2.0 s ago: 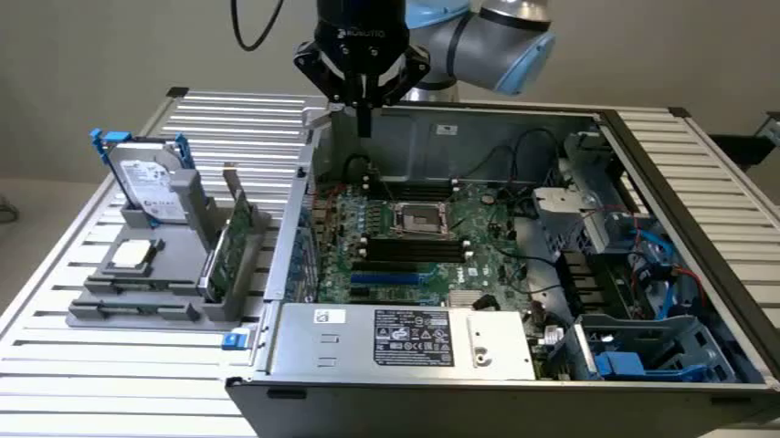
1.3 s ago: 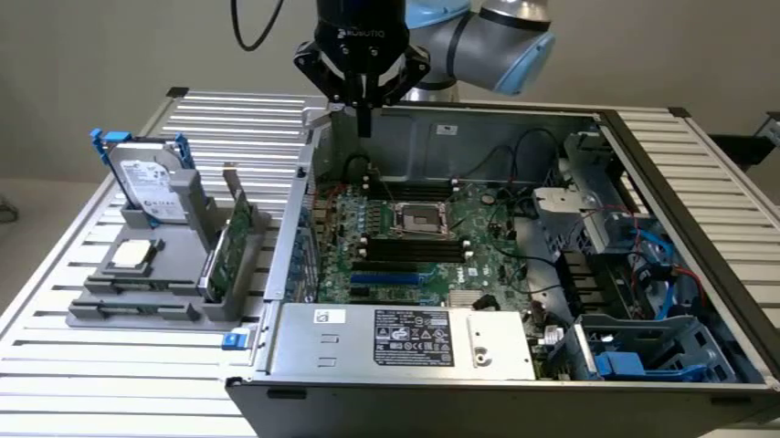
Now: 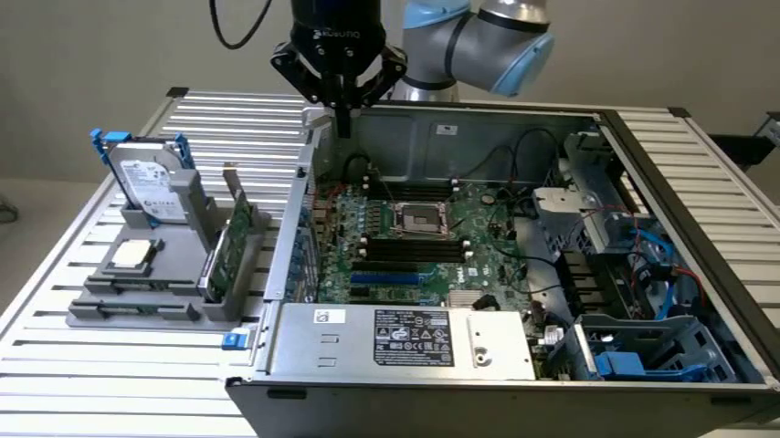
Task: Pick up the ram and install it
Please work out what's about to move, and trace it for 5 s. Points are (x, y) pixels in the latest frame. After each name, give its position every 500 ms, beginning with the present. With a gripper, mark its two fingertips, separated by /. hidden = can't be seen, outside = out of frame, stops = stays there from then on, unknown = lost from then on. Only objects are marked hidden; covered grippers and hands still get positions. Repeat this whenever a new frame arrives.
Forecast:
gripper: (346, 131)/(346, 131) (327, 133)/(327, 133) (311, 137)/(311, 137) (303, 139)/(303, 139) (287, 141)/(286, 141) (268, 143)/(267, 143) (247, 145)/(246, 145) (225, 148)/(225, 148) (204, 150)/(204, 150) (185, 153)/(184, 153) (166, 157)/(166, 157)

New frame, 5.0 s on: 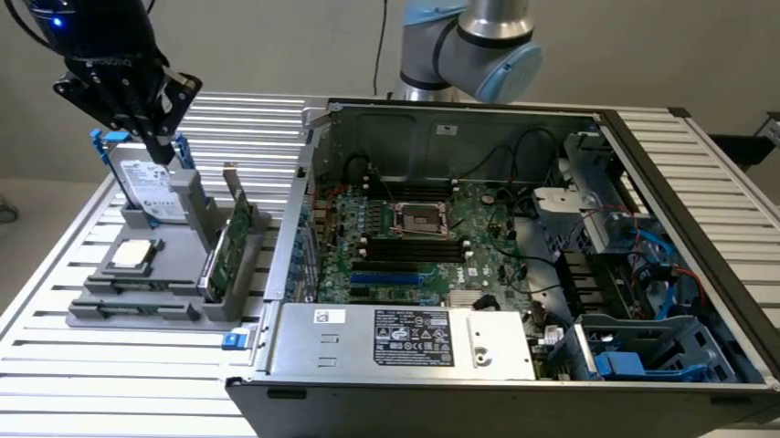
gripper: (166, 157)/(166, 157) (153, 162)/(153, 162) (143, 169)/(143, 169) (135, 179)/(135, 179) (129, 189)/(129, 189) (125, 197)/(124, 197) (120, 202)/(119, 202) (107, 208)/(106, 208) (98, 210)/(98, 210) stops

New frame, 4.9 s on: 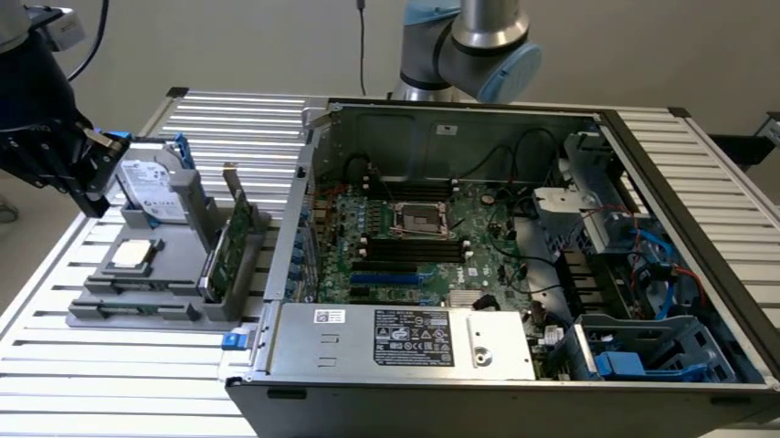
gripper: (98, 210)/(98, 210) (98, 210)/(97, 210) (98, 211)/(97, 211) (99, 213)/(98, 213) (100, 214)/(99, 215) (101, 216)/(100, 217) (102, 219)/(101, 219) (103, 222)/(103, 222) (105, 224)/(104, 225) stops

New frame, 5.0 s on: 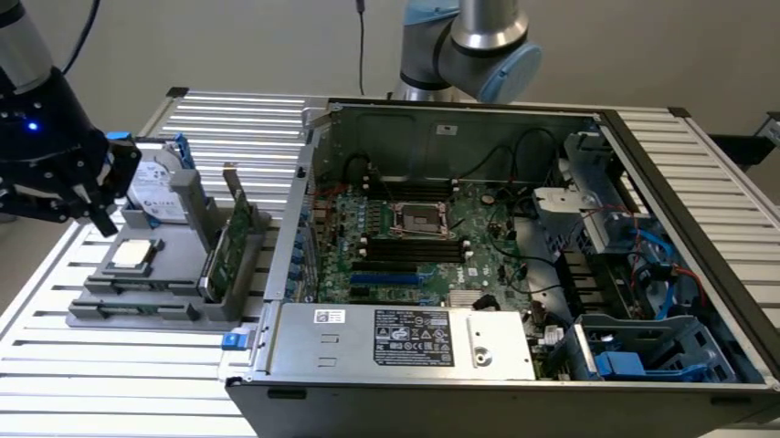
gripper: (107, 229)/(107, 229) (109, 231)/(108, 232) (110, 234)/(109, 234) (111, 236)/(111, 236) (112, 238)/(112, 238) (114, 240)/(113, 240) (115, 242)/(114, 243) (116, 244)/(115, 244) (116, 244)/(116, 245) (116, 245)/(114, 247) (118, 241)/(109, 257)

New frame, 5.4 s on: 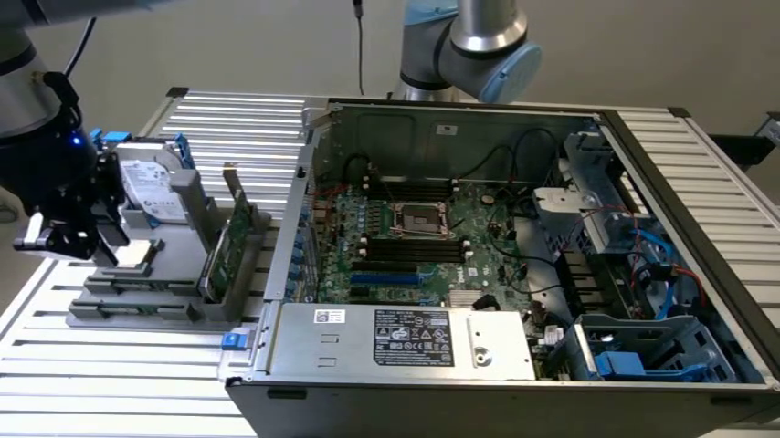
gripper: (118, 244)/(107, 263) (117, 249)/(107, 268) (118, 255)/(109, 274) (120, 261)/(112, 280) (123, 265)/(115, 284) (127, 270)/(118, 289) (130, 274)/(121, 293) (134, 279)/(123, 298) (134, 284)/(124, 303) (134, 290)/(124, 309) (136, 295)/(126, 314)

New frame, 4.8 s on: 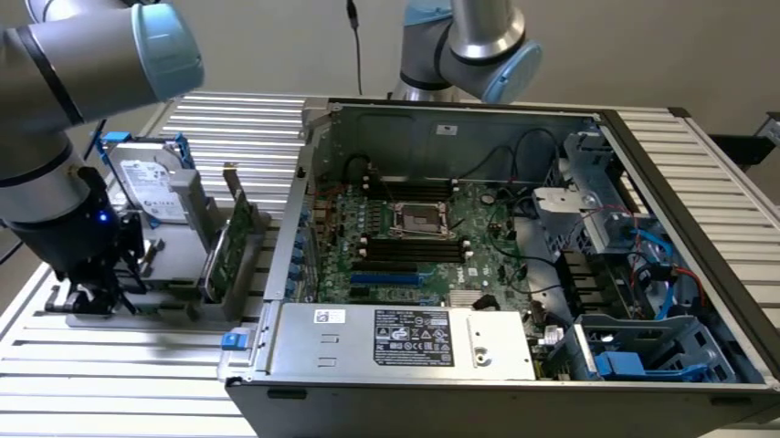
green RAM stick: (132, 309) (132, 309) (132, 309) (132, 310) (132, 311) (129, 307) (123, 299) (115, 289) (107, 277) (99, 264) (91, 251)
gripper: (135, 293)/(125, 312) (138, 298)/(128, 317) (140, 303)/(131, 321) (138, 312)/(136, 316) (138, 312)/(136, 315) (136, 310)/(135, 314) (130, 301)/(128, 305) (122, 291)/(119, 294) (113, 280)/(111, 283) (105, 267)/(102, 271) (96, 253)/(94, 257)

